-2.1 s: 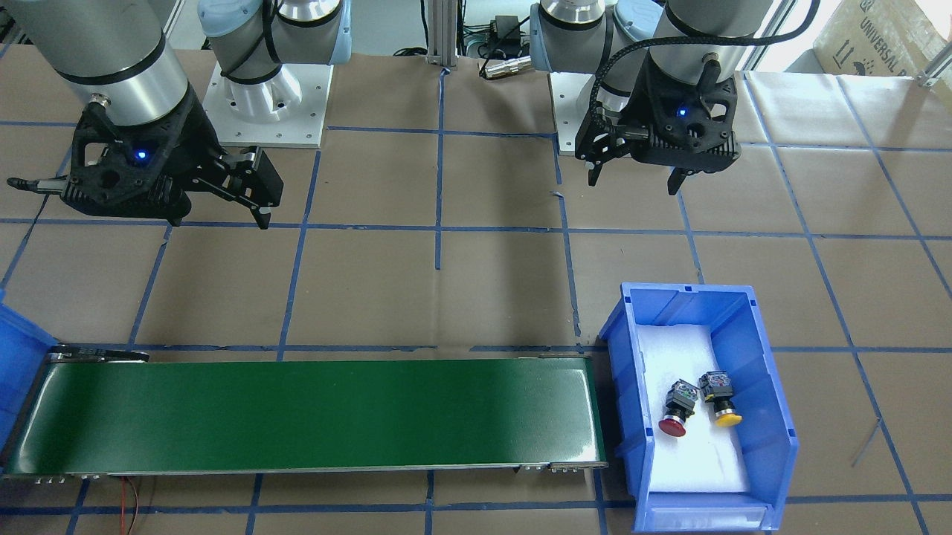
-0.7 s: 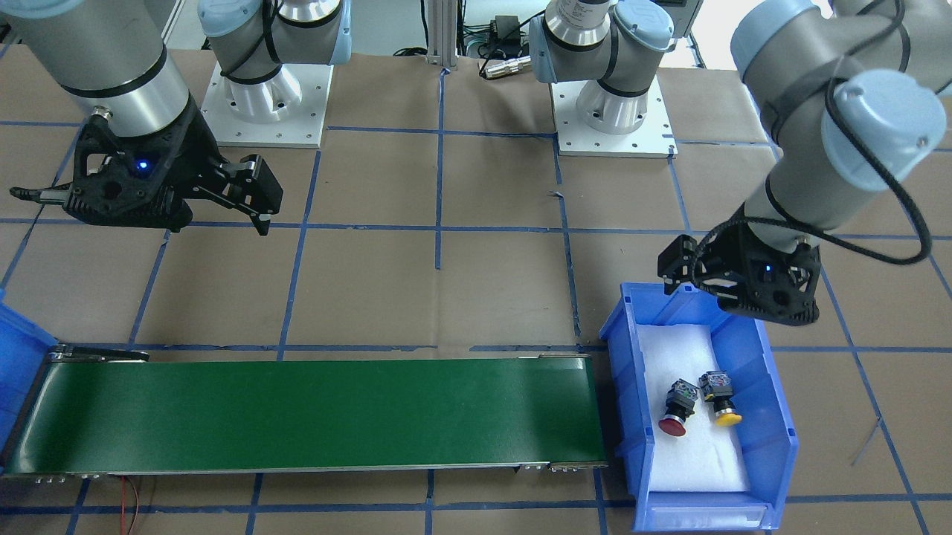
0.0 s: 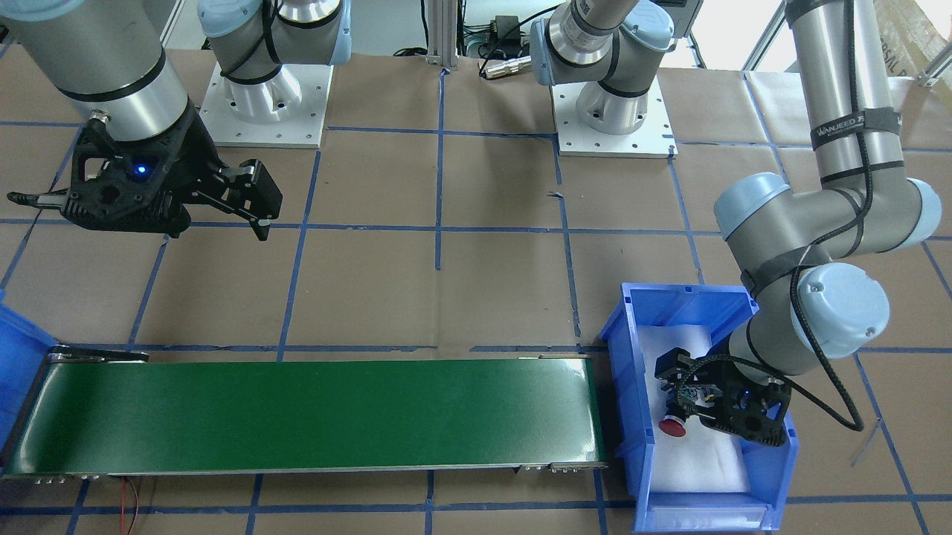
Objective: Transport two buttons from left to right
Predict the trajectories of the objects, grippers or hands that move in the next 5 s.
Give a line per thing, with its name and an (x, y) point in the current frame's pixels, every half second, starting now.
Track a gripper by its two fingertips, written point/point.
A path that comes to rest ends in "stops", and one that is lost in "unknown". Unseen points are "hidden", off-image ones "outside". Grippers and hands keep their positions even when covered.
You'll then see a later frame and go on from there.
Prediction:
red push button: (678, 407) (678, 407) (679, 407) (686, 406) (691, 377) (673, 355) (608, 371) (544, 388) (533, 392) stops
robot's left gripper: (724, 401)/(665, 383) (710, 408)/(655, 388) (705, 411)/(654, 392) (692, 409)/(668, 399) (718, 379)/(690, 369) (671, 345)/(642, 339) (580, 362)/(553, 359) (554, 379)/(528, 375) (552, 383)/(526, 380) (563, 386)/(522, 380) (596, 359)/(534, 349)

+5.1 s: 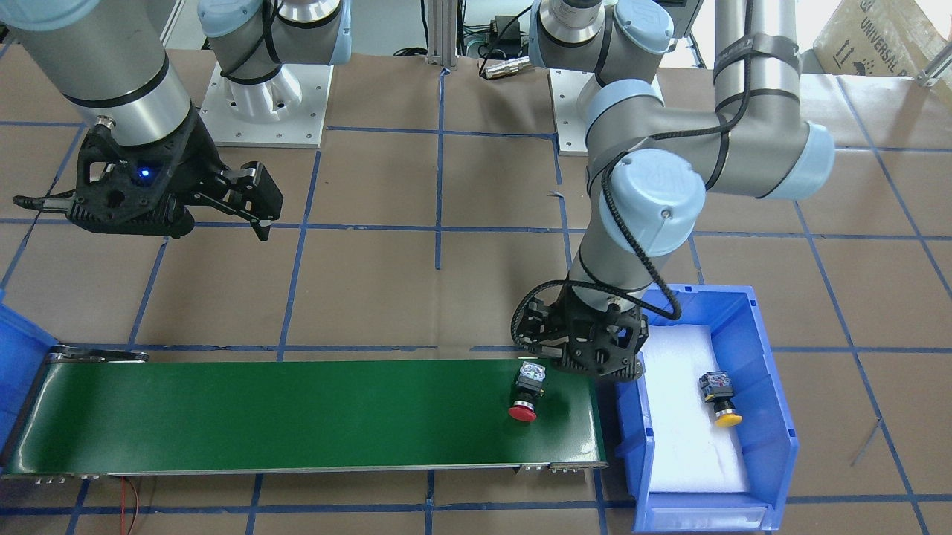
red push button: (527, 391) (518, 391) (510, 391) (502, 392) (493, 392) (485, 392) (477, 392) (471, 392) (461, 392) (453, 393) (445, 394)
robot's left gripper: (606, 349)/(544, 338) (660, 306)/(598, 290) (678, 302)/(621, 274) (702, 326)/(650, 288) (710, 356)/(669, 307) (716, 379)/(692, 323) (722, 409)/(710, 353) (716, 410)/(707, 356) (725, 417)/(714, 362) (727, 425)/(715, 370) (726, 426)/(714, 372)

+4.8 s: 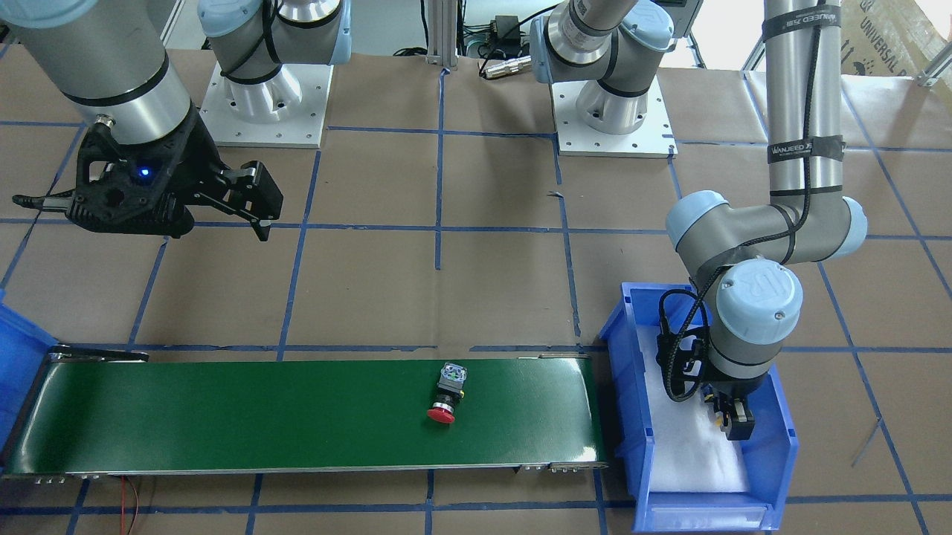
red push button: (448, 394) (440, 394) (432, 394) (424, 394) (415, 394) (406, 394) (398, 394) (391, 395) (383, 395) (373, 395) (363, 395)
yellow push button: (720, 398) (720, 398) (720, 398) (720, 398) (720, 398) (720, 398) (721, 395) (725, 388) (689, 384) (624, 382) (558, 381)
robot's left gripper: (727, 426)/(714, 372) (723, 426)/(711, 372) (720, 426)/(708, 373) (722, 425)/(710, 372) (723, 424)/(710, 370) (721, 426)/(709, 372) (722, 426)/(710, 377) (726, 417)/(715, 371) (698, 384)/(687, 337) (616, 379)/(611, 331) (547, 396)/(546, 348)

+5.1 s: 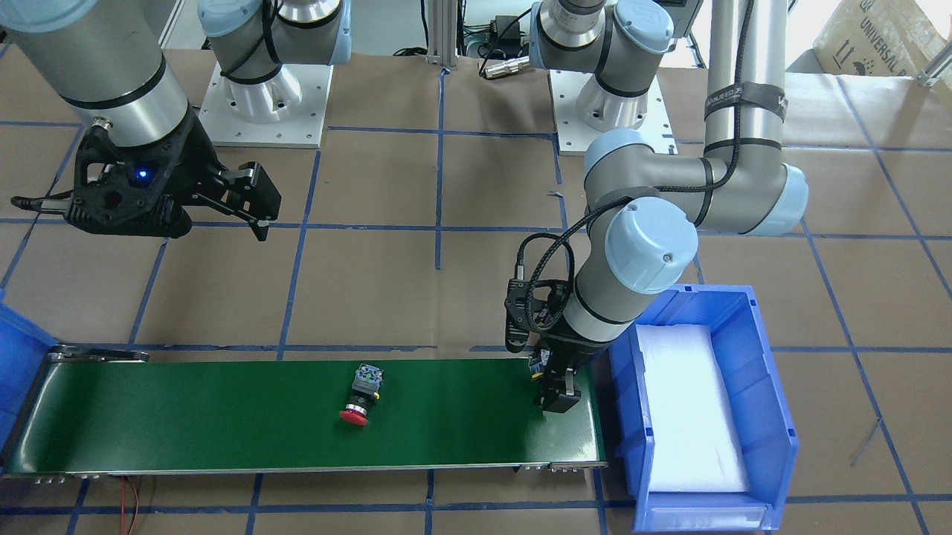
red push button: (361, 395) (352, 395) (343, 395) (335, 395) (327, 395) (318, 395) (307, 395) (297, 395) (288, 396) (280, 397) (273, 398)
yellow push button: (546, 380) (534, 389) (523, 397) (515, 397) (507, 397) (498, 397) (488, 398) (480, 398) (471, 398) (463, 398) (454, 398)
robot's left gripper: (541, 399)/(540, 352) (534, 411)/(534, 363) (539, 412)/(537, 354) (557, 326)/(551, 266) (603, 224)/(565, 172) (639, 188)/(572, 167) (650, 187)/(578, 179) (653, 187)/(580, 180) stops
robot's right gripper: (262, 240)/(183, 239) (256, 239)/(177, 237) (263, 241)/(185, 240) (258, 249)/(179, 248) (264, 280)/(188, 280) (268, 310)/(194, 309) (266, 311)/(192, 310) (276, 324)/(204, 322) (294, 375)/(227, 371) (302, 394)/(240, 389) (306, 393)/(245, 387)

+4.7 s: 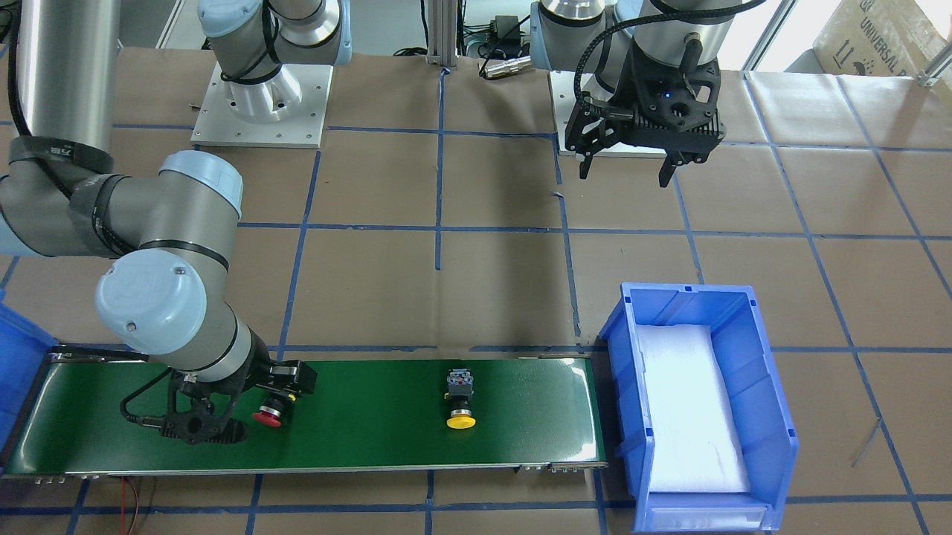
red push button: (277, 397) (270, 398) (264, 400) (258, 401) (172, 410) hidden hidden hidden hidden hidden hidden
yellow push button: (460, 398) (450, 398) (441, 398) (432, 398) (423, 398) (415, 399) (406, 400) (396, 400) (385, 400) (376, 400) (366, 400)
robot's left gripper: (657, 185)/(585, 178) (657, 189)/(586, 182) (657, 189)/(586, 183) (657, 189)/(586, 183) (664, 189)/(592, 184) (705, 197)/(633, 197) (674, 201)/(602, 197) (670, 199)/(597, 194) (681, 188)/(605, 183) (697, 185)/(622, 183) (697, 184)/(622, 182)
robot's right gripper: (304, 394)/(242, 388) (306, 393)/(246, 386) (292, 393)/(260, 390) (282, 395)/(254, 392) (196, 405)/(165, 404) outside outside outside outside outside outside

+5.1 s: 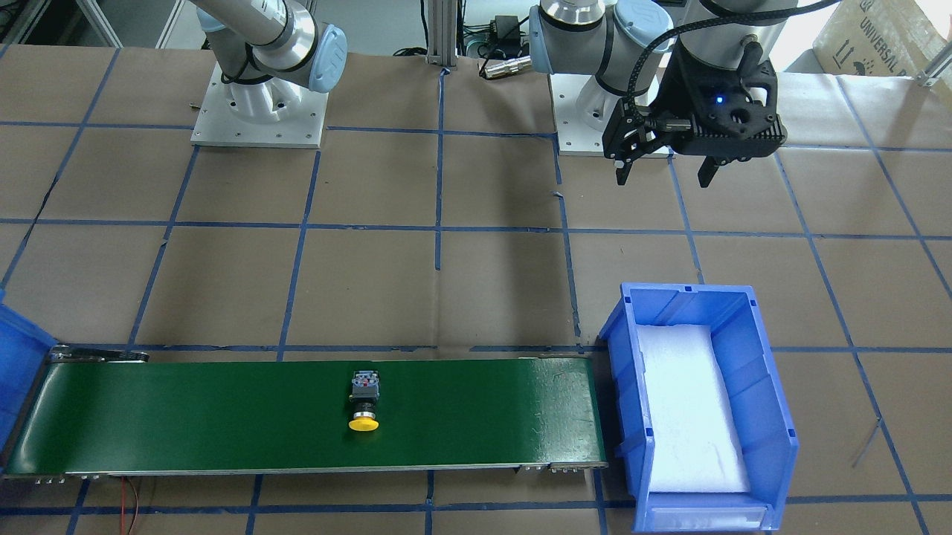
yellow push button: (364, 400) (357, 400) (350, 400) (336, 400) (325, 400) (314, 401) (304, 401) (295, 402) (285, 403) (275, 403) (266, 404)
robot's right gripper: outside (148, 379)/(65, 401) (253, 357)/(179, 373) (276, 362)/(206, 376) (287, 369)/(220, 382) (291, 369)/(226, 380) (295, 370)/(230, 377) (299, 374)/(236, 377) (304, 377)/(243, 379) (304, 387)/(248, 387) (286, 390)/(259, 390)

